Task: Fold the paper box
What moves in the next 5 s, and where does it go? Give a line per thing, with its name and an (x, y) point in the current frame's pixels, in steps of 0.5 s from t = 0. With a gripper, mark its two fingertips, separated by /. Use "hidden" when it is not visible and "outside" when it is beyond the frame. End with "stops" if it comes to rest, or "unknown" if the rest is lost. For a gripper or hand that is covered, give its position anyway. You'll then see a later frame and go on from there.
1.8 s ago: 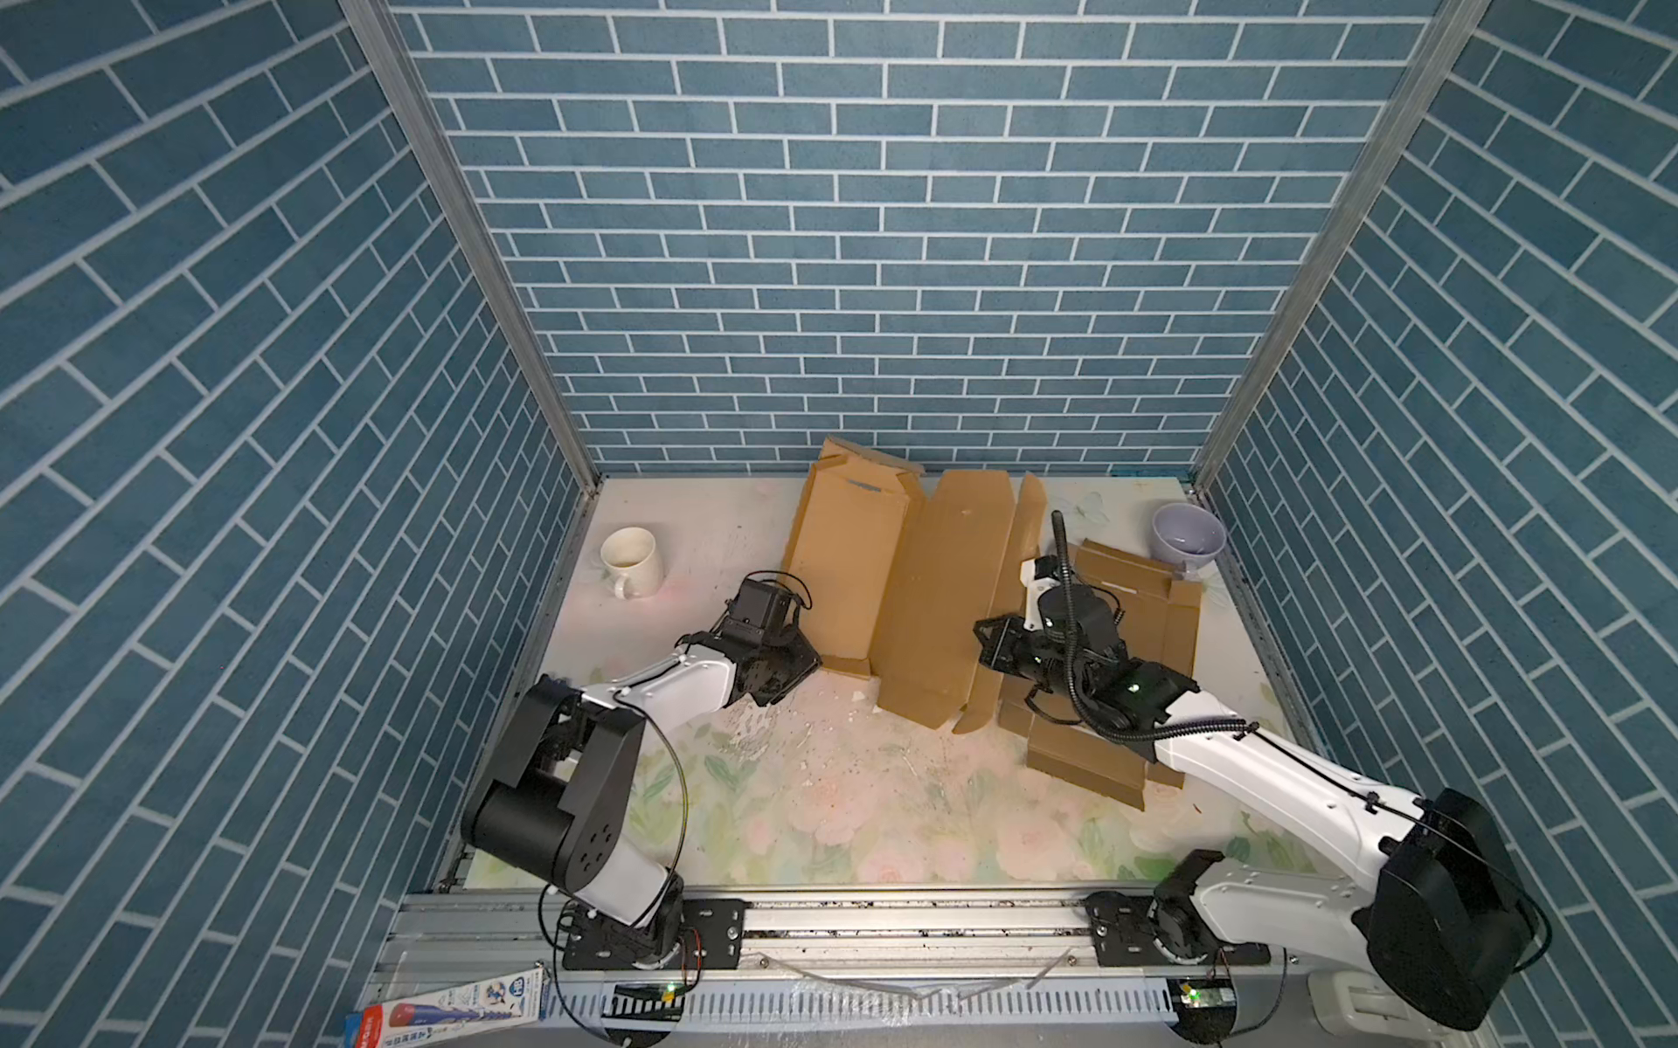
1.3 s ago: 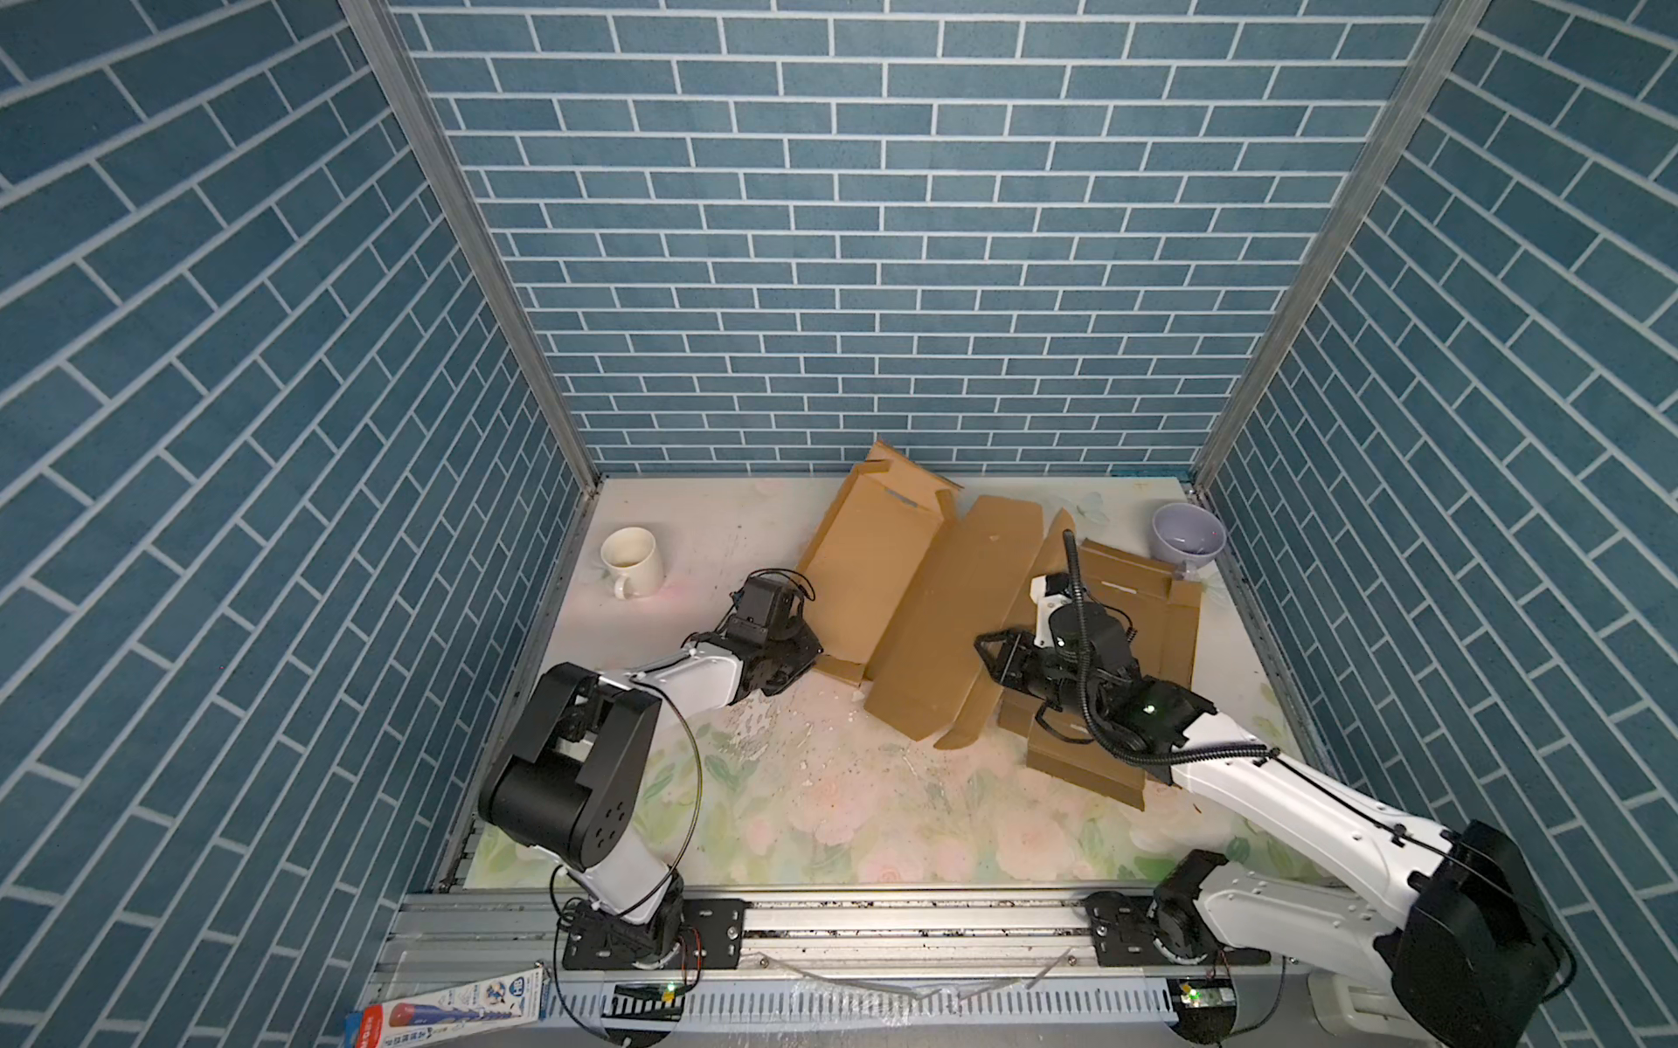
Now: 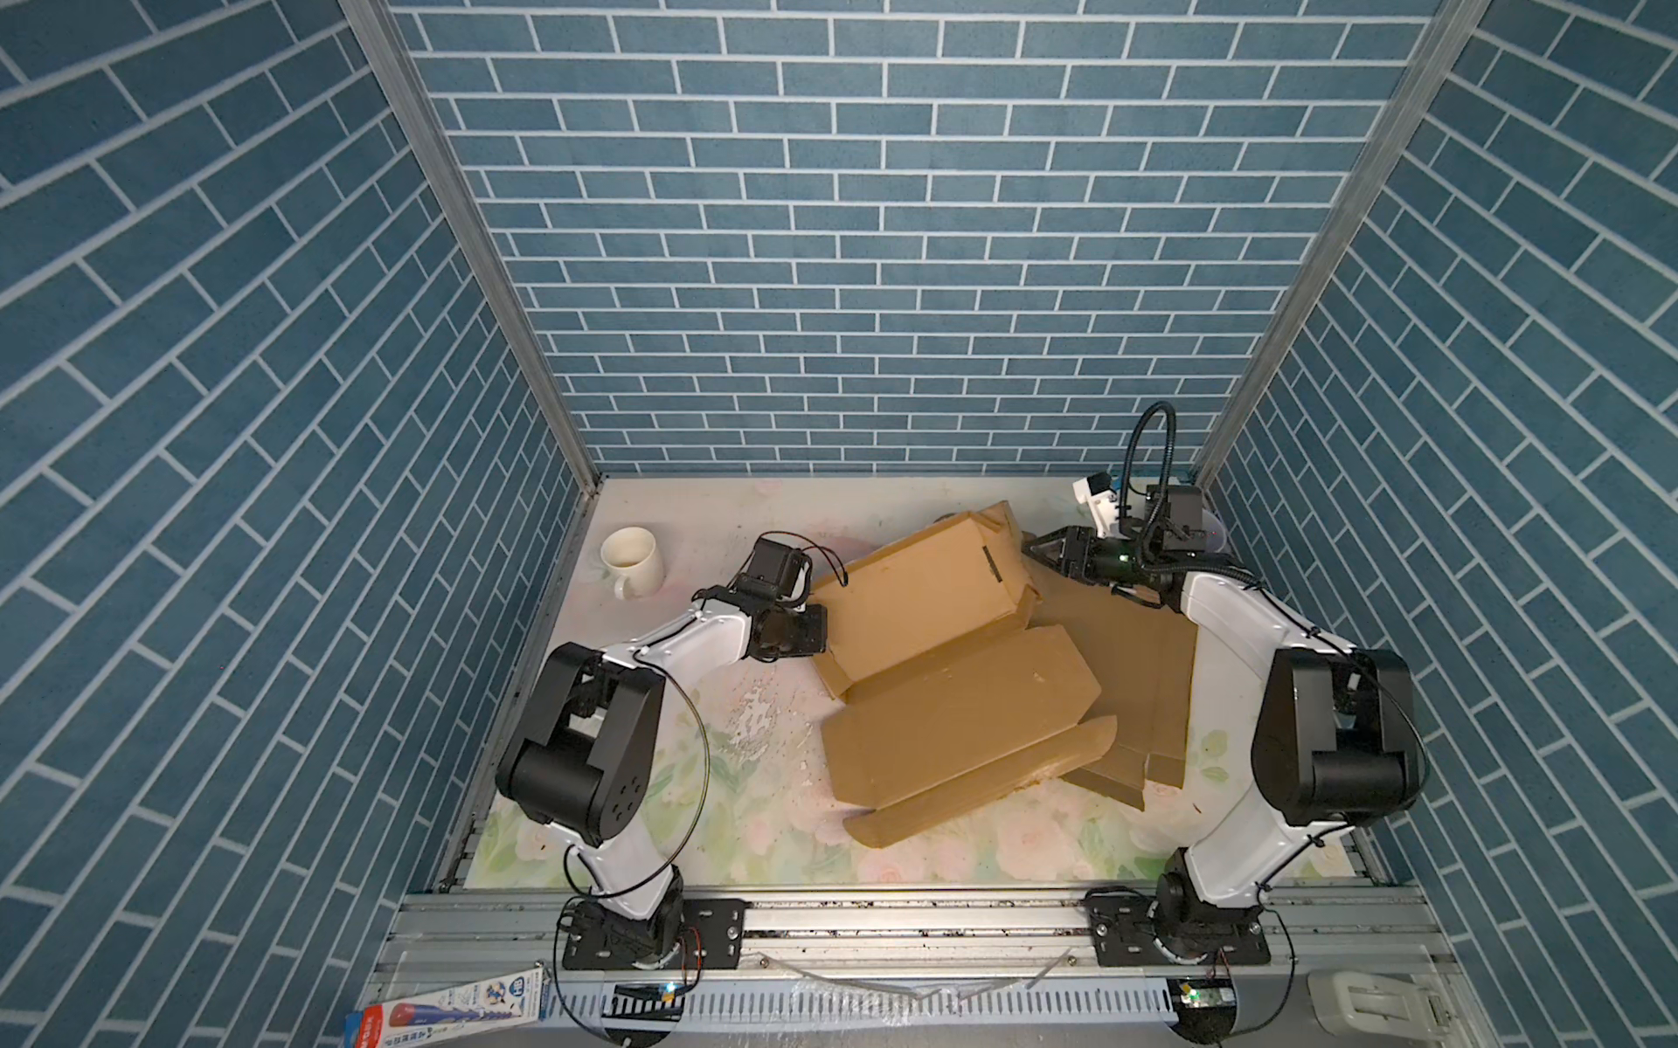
brown cardboard box: (952, 671) (952, 673) (955, 673) (956, 671) (949, 665) (930, 654) (906, 644) (906, 647) (918, 672) (930, 702) (940, 719)
robot's left gripper: (817, 639)/(818, 638) (817, 637)/(819, 637) (818, 636)/(820, 636) (819, 636)/(821, 636) (814, 633)/(816, 633) (806, 634)/(808, 634) (792, 636)/(794, 635) (784, 639)/(786, 639) (772, 698)/(798, 693) (782, 667)/(827, 662) (814, 668)/(845, 667)
robot's right gripper: (1023, 547)/(1036, 552) (1014, 556)/(1021, 560) (991, 585)/(1006, 585) (991, 589)/(1005, 584) (988, 568)/(990, 567) (972, 551)/(973, 550) (962, 575)/(964, 574) (954, 588)/(955, 587) (946, 602)/(947, 601) (928, 623)/(929, 621) (922, 633)/(924, 626)

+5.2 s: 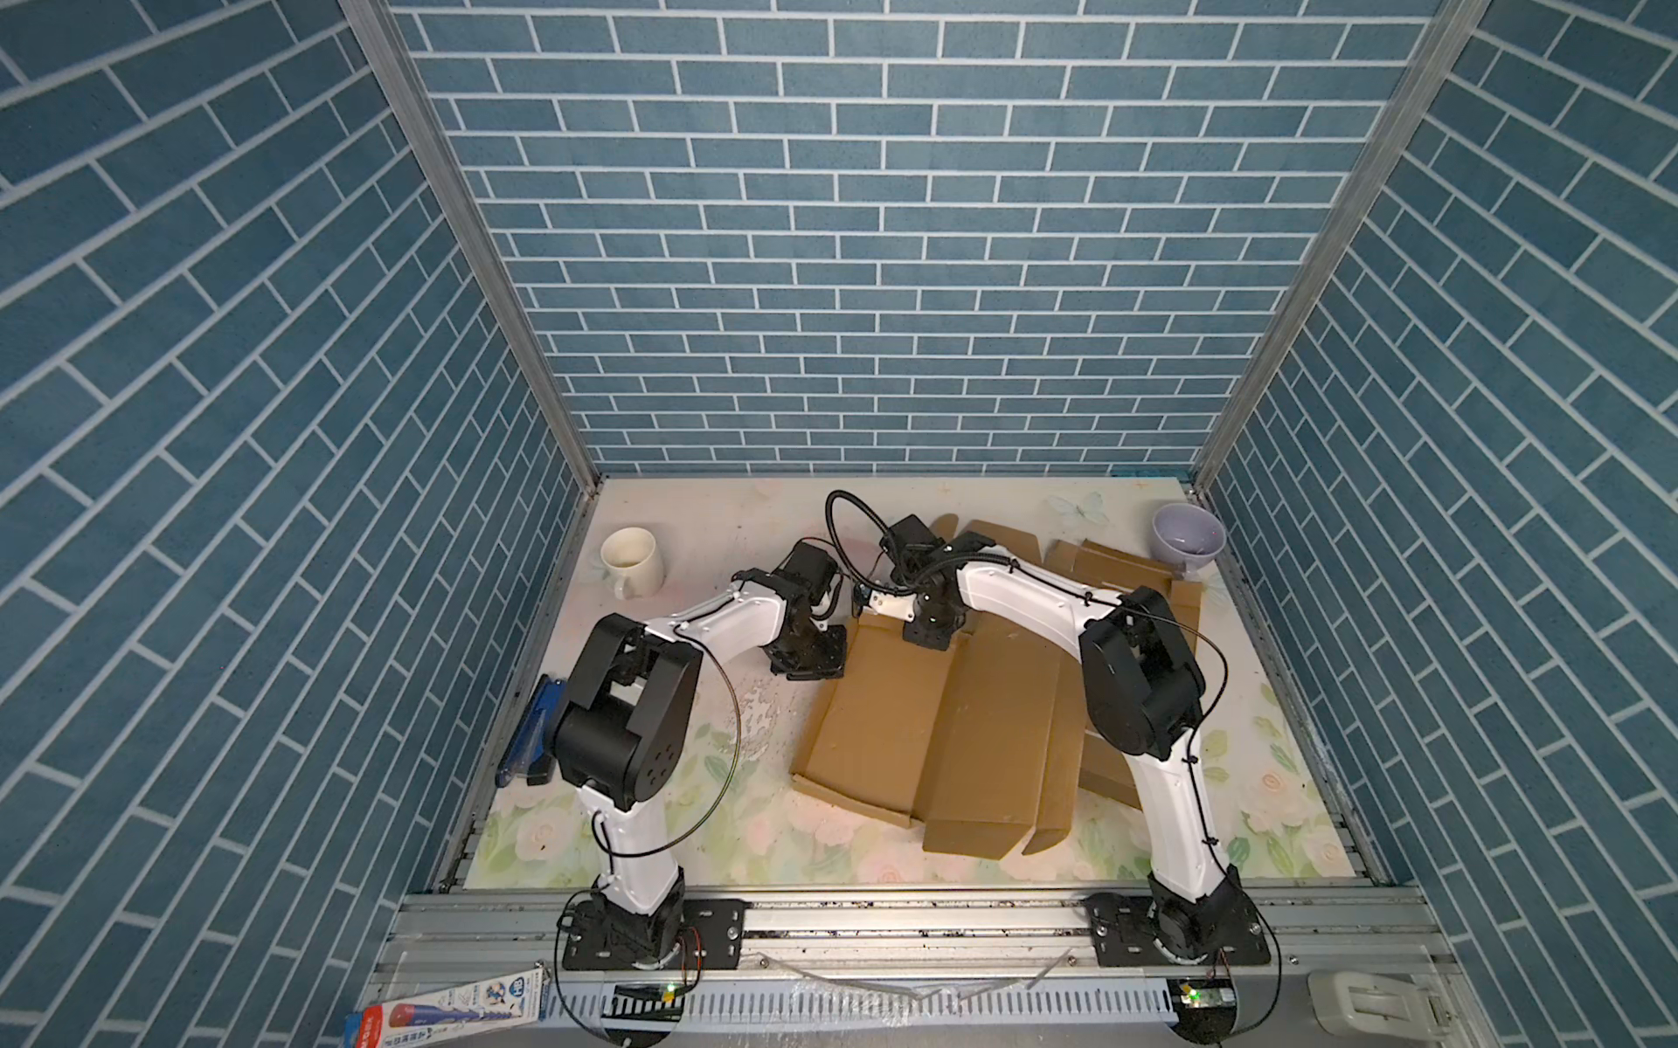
brown cardboard box: (944, 723) (936, 718) (932, 707) (929, 703) (932, 700) (927, 653) (922, 657) (918, 676) (910, 667) (902, 654) (896, 636)
robot's left gripper: (821, 674)/(841, 673) (818, 695)/(829, 693) (801, 704)/(812, 699) (796, 709)/(807, 704) (789, 702)/(817, 687) (752, 646)/(796, 638) (744, 582)/(785, 597) (792, 564)/(814, 583) (818, 574)/(819, 575) (806, 568)/(807, 568) (802, 563)/(803, 563)
robot's right gripper: (921, 637)/(924, 621) (907, 604)/(923, 575) (1034, 508)/(1084, 499) (1020, 625)/(1067, 628) (1005, 635)/(1007, 635) (971, 568)/(972, 567) (924, 562)/(925, 561) (918, 575)/(918, 574) (912, 566)/(919, 536) (1050, 568)/(1087, 546) (1020, 622)/(1039, 612)

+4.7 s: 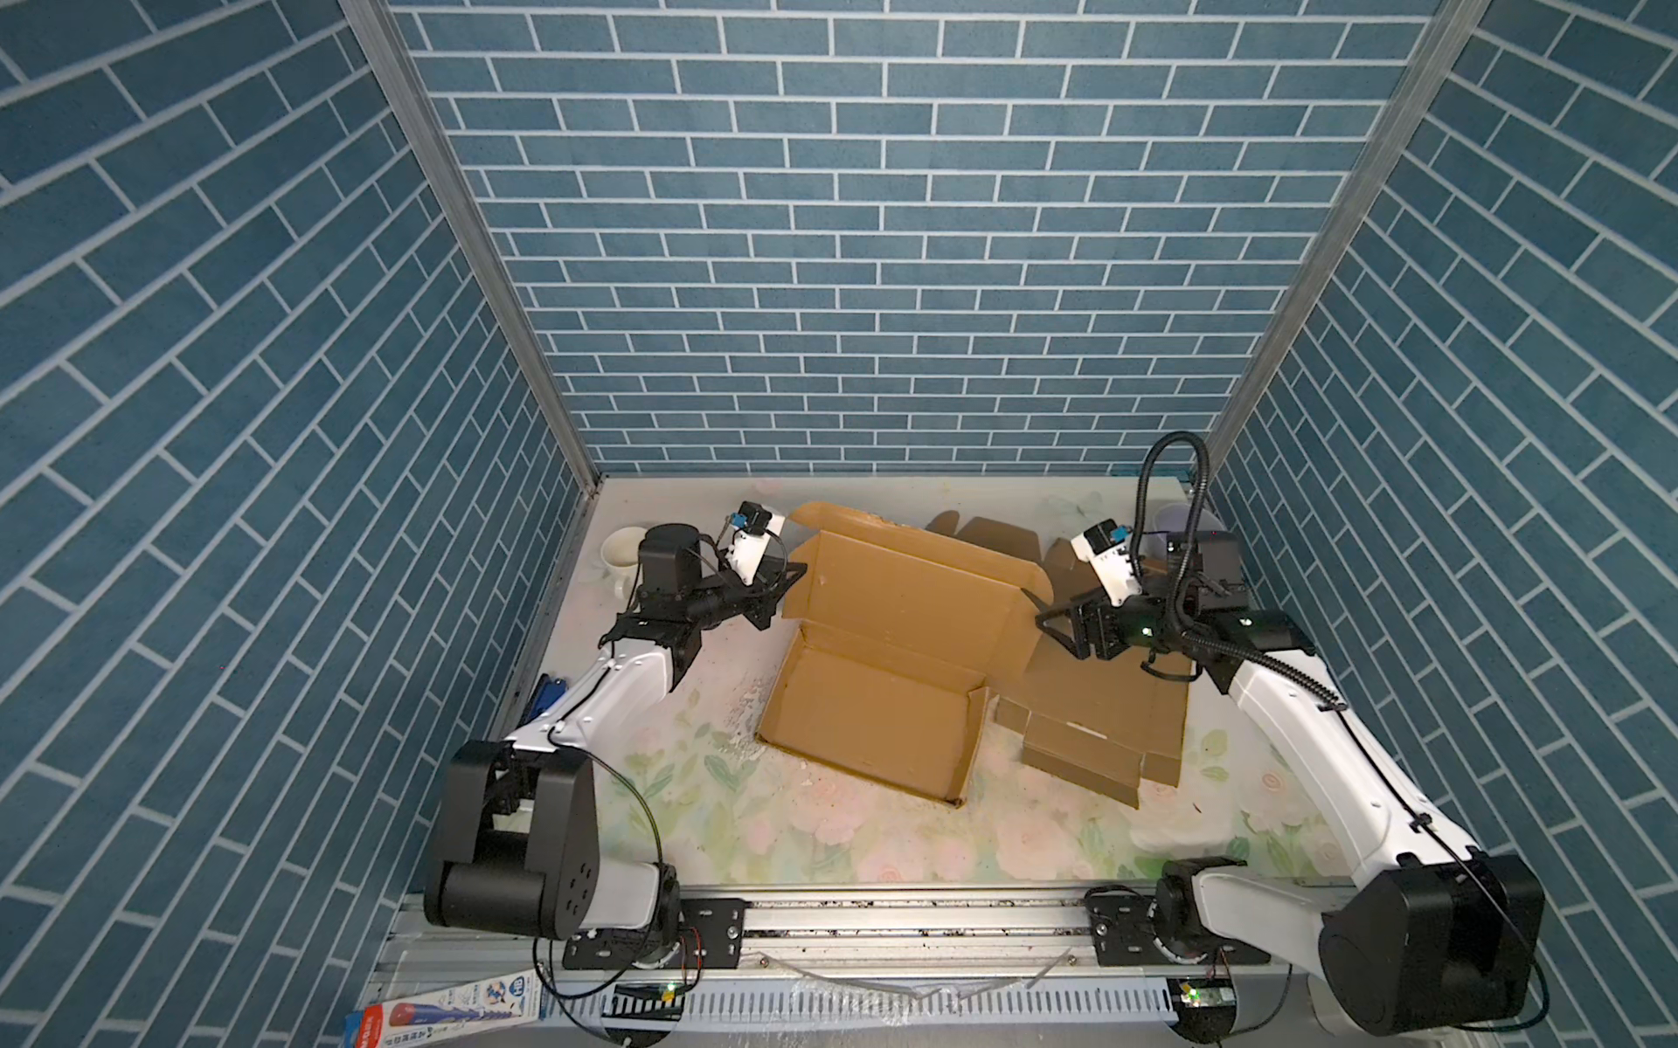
brown cardboard box: (899, 650) (893, 627) (887, 605) (888, 619) (889, 634) (896, 652) (899, 662) (899, 665) stops
robot's left gripper: (804, 567)/(805, 567) (799, 564)/(800, 564) (789, 549)/(790, 549) (799, 575)/(800, 575) (802, 593)/(802, 593) (800, 626)/(801, 626) (805, 630)/(806, 631) (805, 631)/(806, 631) (801, 644)/(807, 646) (731, 633)/(753, 635) (831, 601)/(848, 607)
robot's right gripper: (1038, 619)/(1071, 603) (1012, 615)/(1017, 613) (991, 559)/(992, 559) (983, 575)/(984, 575) (983, 590)/(983, 590) (970, 615)/(990, 611) (1018, 613)/(1053, 582) (941, 613)/(952, 573) (928, 642)/(928, 638) (922, 691)/(923, 690) (911, 738)/(919, 702)

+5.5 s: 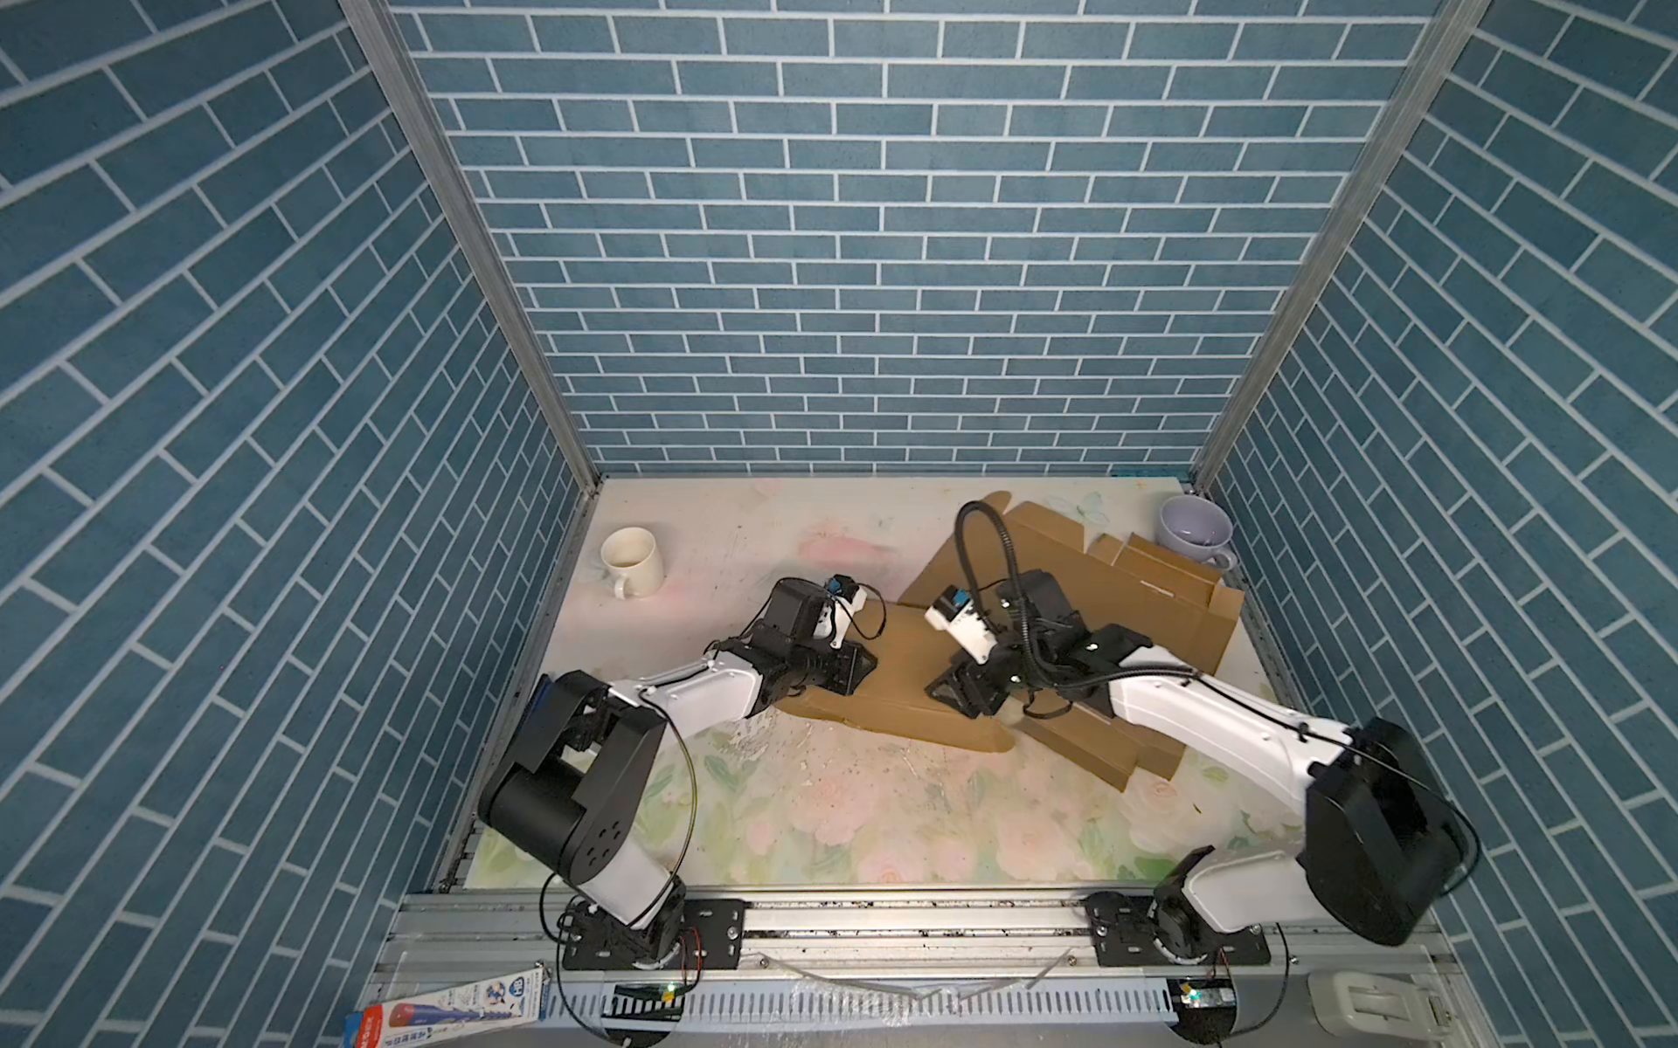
brown cardboard box: (899, 673) (899, 673) (894, 668) (894, 668) (892, 668) (891, 664) (889, 631) (887, 631) (881, 632) (875, 634) (869, 650)
robot's left gripper: (863, 660)/(876, 664) (861, 661)/(875, 665) (806, 632)/(837, 635) (798, 652)/(829, 646) (804, 647)/(816, 641) (797, 649)/(817, 639) (794, 592)/(837, 611) (850, 635)/(870, 692) (863, 636)/(866, 681) (857, 632)/(858, 659) (847, 641)/(850, 666)
robot's right gripper: (930, 690)/(953, 663) (990, 665)/(1027, 674) (968, 656)/(998, 668) (962, 669)/(1001, 688) (955, 673)/(989, 701) (950, 662)/(971, 688) (956, 629)/(964, 653) (955, 625)/(960, 653) (954, 627)/(959, 657) (972, 606)/(976, 654) (1033, 582)/(1054, 598)

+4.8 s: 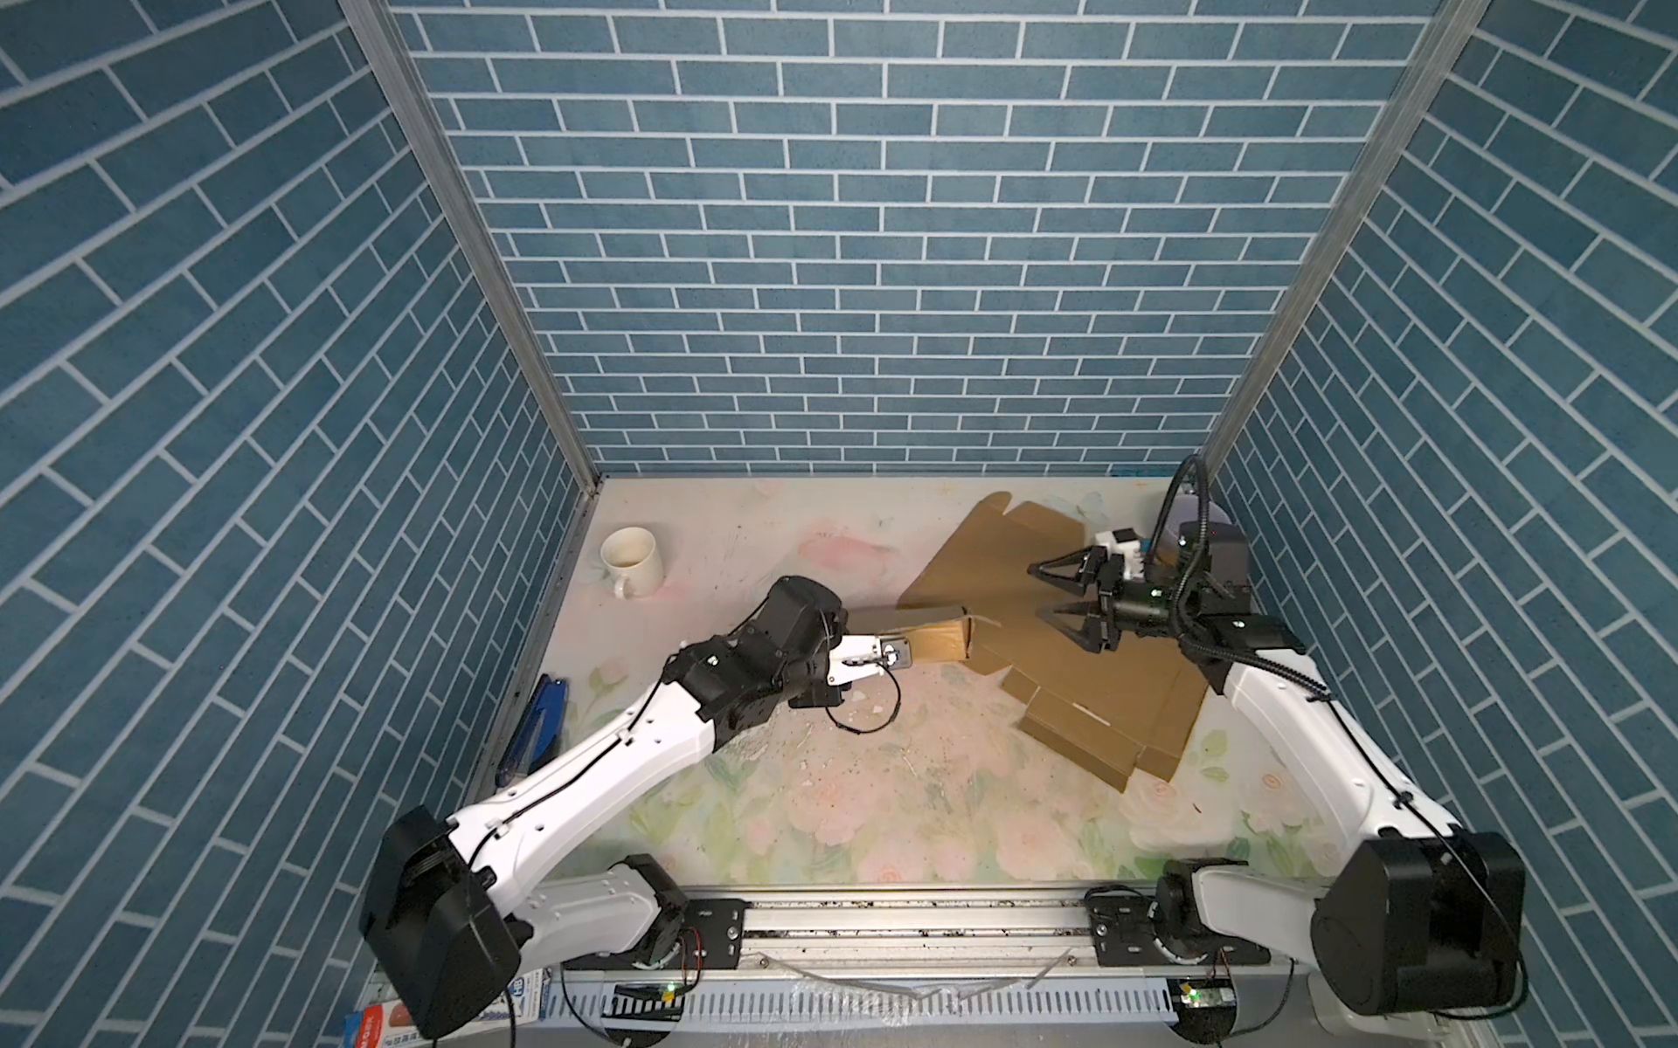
brown cardboard box: (871, 639) (867, 667) stops
robot's left gripper: (845, 634)/(849, 660) (852, 672)/(855, 693) (859, 668)/(862, 688) stops
robot's right gripper: (1029, 570)/(1036, 609) (986, 636)/(1014, 638) (961, 647)/(982, 647) (977, 638)/(1004, 631) (988, 635)/(999, 628) (989, 623)/(999, 617) (982, 630)/(983, 630) stops

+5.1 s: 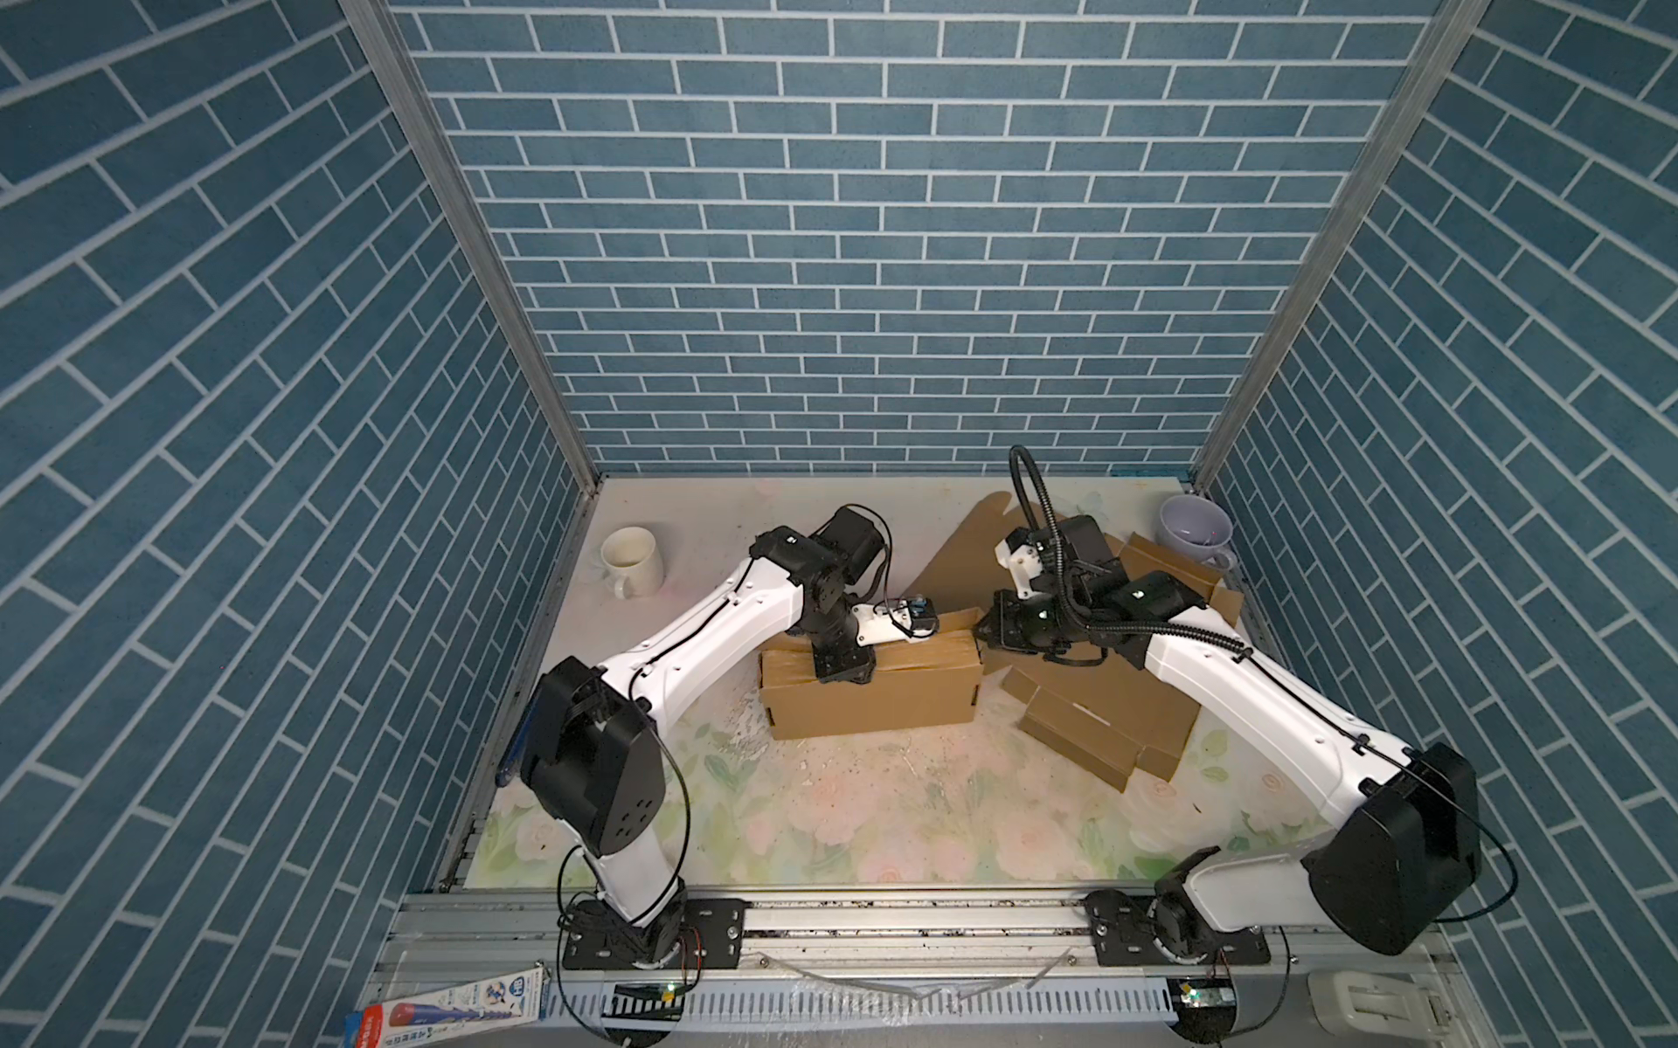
robot's left gripper: (862, 663)/(866, 682) (863, 664)/(866, 682) (860, 658)/(865, 685) (854, 648)/(862, 683) (834, 620)/(849, 667) (831, 642)/(843, 679) (829, 645)/(845, 687) (823, 618)/(845, 669) (746, 606)/(781, 638) (754, 635)/(768, 646) (767, 643)/(768, 644)

